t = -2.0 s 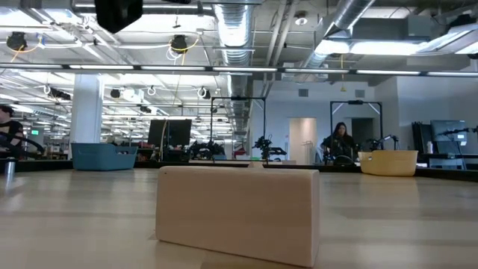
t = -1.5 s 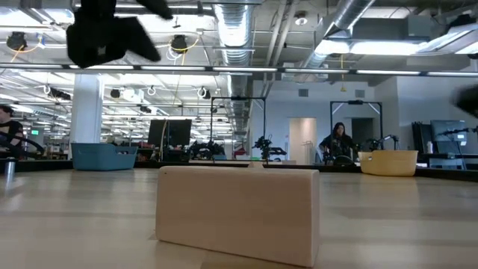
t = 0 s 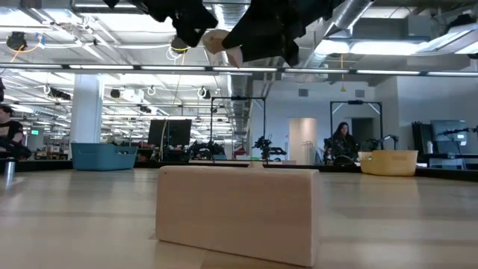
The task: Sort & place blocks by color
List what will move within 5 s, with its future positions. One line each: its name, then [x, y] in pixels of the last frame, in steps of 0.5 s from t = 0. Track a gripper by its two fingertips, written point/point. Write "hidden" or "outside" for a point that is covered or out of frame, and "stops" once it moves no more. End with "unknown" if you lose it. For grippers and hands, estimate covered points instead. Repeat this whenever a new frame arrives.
rounded wooden block: [224, 46] [223, 44] [195, 53] [141, 73] hidden hidden hidden hidden hidden hidden hidden
robot's left gripper: [214, 25]/[200, 7] [230, 50]/[224, 34] [228, 47]/[226, 39] [110, 77]/[104, 70] outside outside outside outside [340, 46]/outside [293, 99]/[265, 58] [247, 124]/[194, 108]
robot's right gripper: [227, 46]/[233, 57] [228, 41]/[232, 51] [225, 40]/[229, 48] [254, 78]/[263, 93] [259, 121]/[273, 139] [234, 89]/[252, 120] [273, 88]/[287, 119] [394, 46]/[395, 73] [394, 69]/[407, 93] [380, 32]/[401, 69] outside

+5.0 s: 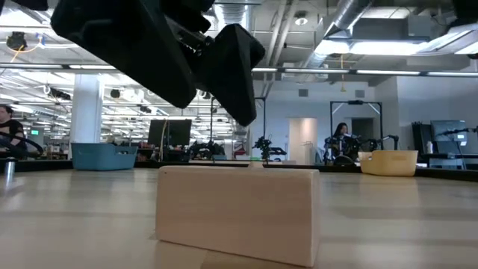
rectangular wooden block: [238, 214] [238, 214] [254, 201] [248, 210] [202, 170] [148, 118] hidden hidden hidden hidden hidden
robot's left gripper: [247, 124]/[194, 108] [278, 125]/[236, 112] [271, 179]/[231, 178] [258, 218]/[221, 231] [228, 206]/[210, 209] [154, 126]/[141, 123] outside outside outside outside [157, 61]/[158, 43]
robot's right gripper: outside outside/[386, 34] [397, 19]/[416, 58] [444, 15]/[456, 56] [439, 44]/[451, 74] [401, 59]/[416, 81] [325, 76]/[343, 91] [275, 80]/[293, 92] [356, 65]/[362, 70] [350, 70]/[355, 75] [292, 130]/[303, 134]

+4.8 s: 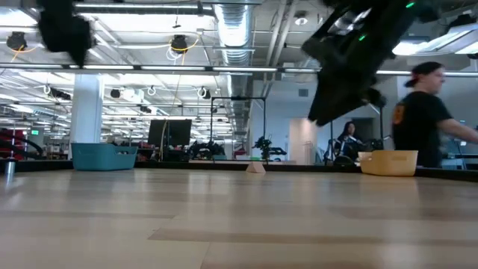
triangular wooden block: [255, 167] [255, 167] [255, 167] [255, 167] [258, 167] [266, 167] [267, 167] [267, 167] [267, 167] [263, 167] [263, 167]
robot's left gripper: [73, 69]/[64, 40] [206, 67]/[208, 56] [200, 89]/[204, 83] [198, 94]/[202, 89] [198, 90]/[201, 88] [192, 91]/[196, 90] [190, 93]/[194, 92] [190, 99]/[195, 95] [189, 102]/[196, 99] stops
robot's right gripper: [312, 110]/[320, 116] [270, 149]/[286, 152] [247, 156]/[262, 160] [248, 159]/[264, 164] [255, 160]/[266, 164] [287, 164]/[288, 164] [264, 131]/[264, 131] [263, 150]/[263, 150] [262, 151]/[262, 151] [285, 170]/[285, 170] [260, 146]/[260, 146]

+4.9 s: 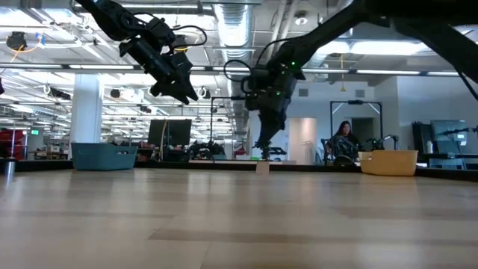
triangular wooden block: [263, 167] [264, 168] [264, 168] [270, 168] [281, 169] [291, 170] [295, 170] [300, 170] [302, 170] stops
robot's left gripper: [188, 103]/[195, 100] [187, 104]/[195, 100] [187, 104]/[194, 101] [187, 104]/[194, 102] [187, 104]/[194, 102] [181, 110]/[188, 108] stops
robot's right gripper: [262, 143]/[262, 143] [271, 170]/[271, 170] [264, 152]/[264, 152] [284, 160]/[284, 160] [288, 135]/[287, 137] [330, 141]/[315, 141] [307, 164]/[287, 159] [315, 179]/[294, 175] [289, 152]/[293, 156] [290, 155]/[309, 159] [289, 174]/[314, 176]

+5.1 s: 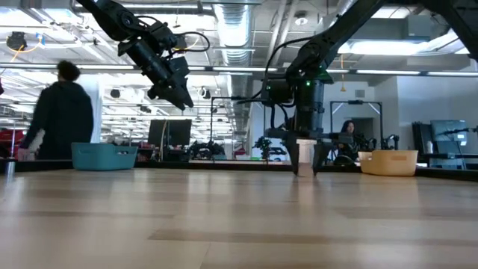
triangular wooden block: [305, 170] [307, 126] [320, 49] [290, 6] [262, 3] [237, 11] [214, 26] [191, 41] [118, 56] hidden hidden
robot's left gripper: [184, 109]/[191, 106] [192, 111]/[200, 103] [237, 66]/[243, 41] outside [257, 15]/outside [254, 20]/outside [255, 18]/[260, 4] [233, 43]/[238, 32] [126, 63]/[132, 55] outside outside
robot's right gripper: [291, 175]/[313, 177] [297, 134]/[305, 135] [317, 53]/[320, 61] [288, 1]/[290, 10] [251, 4]/[256, 5] outside [246, 1]/outside [250, 6]/[267, 14] [265, 55]/[286, 63] [249, 58]/[265, 74] [228, 24]/[246, 51]

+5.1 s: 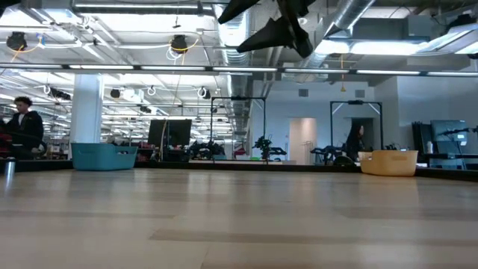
robot's left gripper: outside outside [7, 10]/[1, 4] outside outside [156, 6]/[156, 6] [140, 18]/[140, 18] [126, 35]/[126, 35] [123, 48]/[123, 48] [123, 56]/[123, 56] [123, 55]/[123, 55]
robot's right gripper: [223, 18]/[240, 47] outside/[220, 26] outside outside outside outside [327, 6]/[327, 6] outside [390, 4]/[390, 5] [391, 41]/[390, 41] [390, 50]/[389, 50]

